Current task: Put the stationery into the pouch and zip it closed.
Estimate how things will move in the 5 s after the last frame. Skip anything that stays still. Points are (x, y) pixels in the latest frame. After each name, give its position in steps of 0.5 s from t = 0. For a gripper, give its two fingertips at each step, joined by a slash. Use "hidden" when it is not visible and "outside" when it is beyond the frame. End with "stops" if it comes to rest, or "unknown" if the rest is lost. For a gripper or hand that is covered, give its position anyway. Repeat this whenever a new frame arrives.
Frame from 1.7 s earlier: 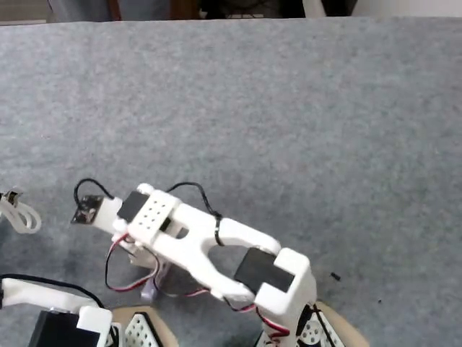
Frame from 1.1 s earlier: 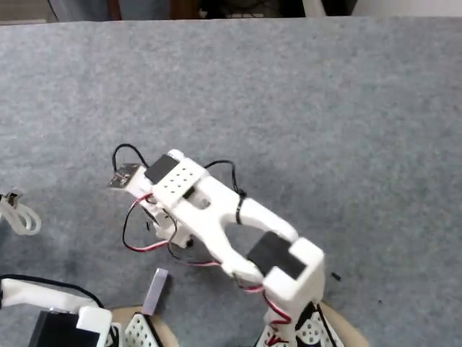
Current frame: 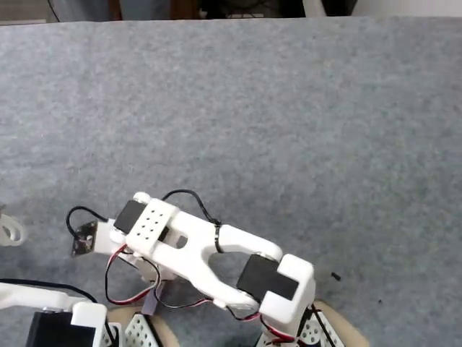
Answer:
small lilac eraser: (154, 291) (161, 289) (162, 289) (162, 289) (162, 289) (167, 285) (179, 272) (181, 270) (181, 270) hidden hidden
right gripper: (155, 282)/(173, 282) (154, 273)/(167, 268) (154, 273)/(166, 262) (148, 271)/(166, 259) (145, 269)/(172, 251) (153, 273)/(183, 250) (166, 267)/(192, 243) (181, 264)/(201, 247) (186, 278)/(209, 264) (182, 282)/(204, 266) (176, 279)/(199, 265)

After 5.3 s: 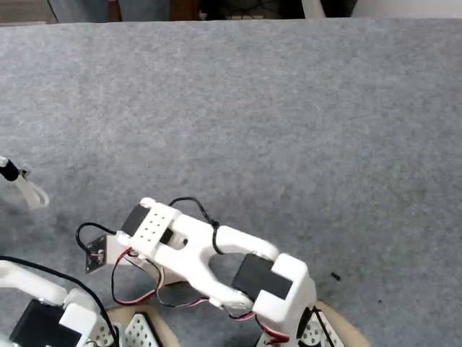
small lilac eraser: hidden hidden hidden (194, 190) (219, 132) (218, 104) (175, 113) (157, 143) (131, 173) hidden hidden
translucent white zip pouch: hidden hidden hidden (25, 158) (99, 162) (154, 175) (150, 175) (144, 176) (143, 176) hidden hidden
green and white glue stick: hidden hidden hidden hidden (84, 170) (141, 169) (138, 171) (134, 173) hidden hidden hidden
dark blue pen: hidden hidden hidden hidden hidden (155, 179) (150, 183) (144, 187) hidden hidden hidden
pastel pen: hidden hidden hidden hidden hidden (153, 184) (149, 187) (144, 190) hidden hidden hidden
left gripper: outside outside outside outside (55, 171)/(50, 171) (103, 167)/(97, 167) stops
right gripper: (173, 276)/(196, 264) (174, 261)/(188, 263) (179, 241)/(192, 239) (190, 196)/(203, 188) (214, 144)/(229, 134) (208, 114)/(228, 105) (162, 120)/(185, 112) (145, 152)/(168, 142) (120, 186)/(139, 168) (121, 189)/(135, 172) (130, 191)/(141, 163)

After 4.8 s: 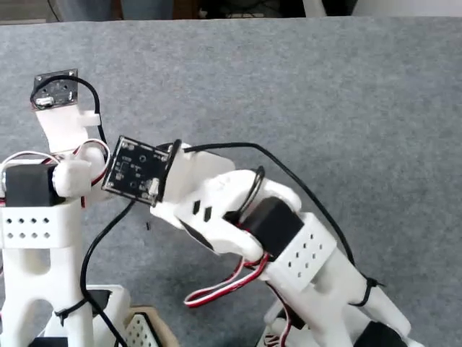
small lilac eraser: hidden hidden hidden (148, 181) (148, 181) (148, 180) (148, 181) (149, 181) (148, 182) (148, 172) hidden
translucent white zip pouch: hidden (150, 172) (149, 173) (149, 173) (149, 173) (149, 173) (150, 173) (151, 174) (152, 174) (164, 163) (180, 157)
green and white glue stick: hidden hidden (134, 167) (134, 167) (134, 167) (134, 167) (135, 167) (135, 168) (137, 168) (149, 159) (159, 157)
left gripper: (100, 169)/(95, 169) (103, 169)/(98, 169) (100, 169)/(95, 169) (100, 169)/(95, 169) (100, 169)/(95, 169) (100, 169)/(95, 169) (100, 169)/(95, 169) (109, 168)/(95, 169) (149, 158)/(90, 165) (160, 135)/(72, 145) (145, 138)/(58, 151)
right gripper: (127, 189)/(137, 172) (134, 194)/(148, 149) (157, 194)/(173, 133) (208, 210)/(220, 165) (202, 194)/(217, 165) (203, 184)/(210, 175) (206, 184)/(212, 177) (215, 189)/(220, 182) (211, 197)/(216, 189) (216, 177)/(222, 168) (257, 138)/(265, 131)

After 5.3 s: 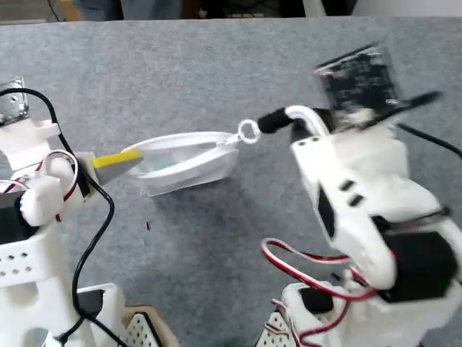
translucent white zip pouch: (183, 163) (215, 167) (218, 181) (234, 172) (249, 164) (241, 164) (227, 157) (242, 130) (333, 136) (320, 137) (281, 135)
green and white glue stick: (165, 163) (230, 171) (227, 176) hidden hidden hidden hidden (236, 152) hidden hidden (265, 164)
dark blue pen: hidden hidden hidden hidden hidden hidden (255, 172) (246, 157) hidden hidden hidden
left gripper: (142, 153)/(56, 166) (144, 166)/(66, 166) (144, 130)/(47, 159) (145, 139)/(52, 163) (147, 147)/(56, 167) (148, 154)/(61, 170) (149, 157)/(63, 171) (149, 157)/(63, 171) (149, 157)/(63, 171) (178, 177)/(93, 170) (212, 198)/(131, 167)
right gripper: (297, 123)/(308, 116) (303, 126)/(314, 119) (297, 127)/(308, 120) (291, 126)/(302, 119) (285, 126)/(295, 119) (258, 122)/(268, 115) (227, 90)/(237, 84) (289, 42)/(300, 37) (371, 34)/(384, 31) (364, 49)/(376, 46) (331, 67)/(343, 62)

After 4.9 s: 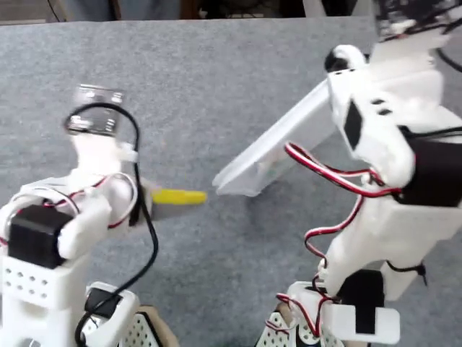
translucent white zip pouch: (285, 136) (265, 132) (260, 141) (258, 153) (256, 165) (255, 165) (254, 164) (255, 163) (255, 162) (251, 165) (243, 169)
left gripper: (206, 197)/(124, 170) (234, 200)/(157, 154) (254, 195)/(180, 144) (272, 188)/(202, 136) (290, 180)/(224, 129) (298, 182)/(236, 128) (299, 175)/(246, 126) (291, 157)/(253, 124) (282, 141)/(258, 123) (269, 140)/(255, 129) (254, 142)/(248, 138)
right gripper: (339, 64)/(351, 59) (300, 80)/(311, 74) (289, 90)/(300, 83) (285, 98)/(297, 90) (281, 106)/(294, 98) (287, 108)/(300, 99) (290, 110)/(303, 102) (291, 113)/(304, 104) (292, 115)/(305, 106) (299, 113)/(311, 104) (302, 109)/(312, 101)

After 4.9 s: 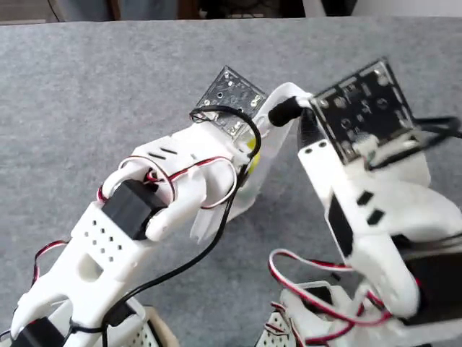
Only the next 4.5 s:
translucent white zip pouch: (247, 166) (231, 180) (224, 188) (226, 189) (229, 189) (236, 185) (245, 163) (249, 150) stops
left gripper: (258, 139)/(252, 134) (241, 154)/(235, 150) (237, 160)/(231, 156) (233, 166)/(228, 161) (230, 171)/(224, 166) (238, 175)/(215, 163) (250, 179)/(200, 153) (217, 164)/(171, 147) (175, 168)/(150, 162) (141, 197)/(130, 194)
right gripper: (305, 111)/(315, 103) (294, 102)/(303, 95) (301, 98)/(309, 93) (317, 97)/(325, 92) (333, 96)/(340, 90) (344, 104)/(352, 97) (336, 115)/(360, 105) (324, 129)/(355, 119) (319, 148)/(344, 139) (311, 182)/(325, 176)

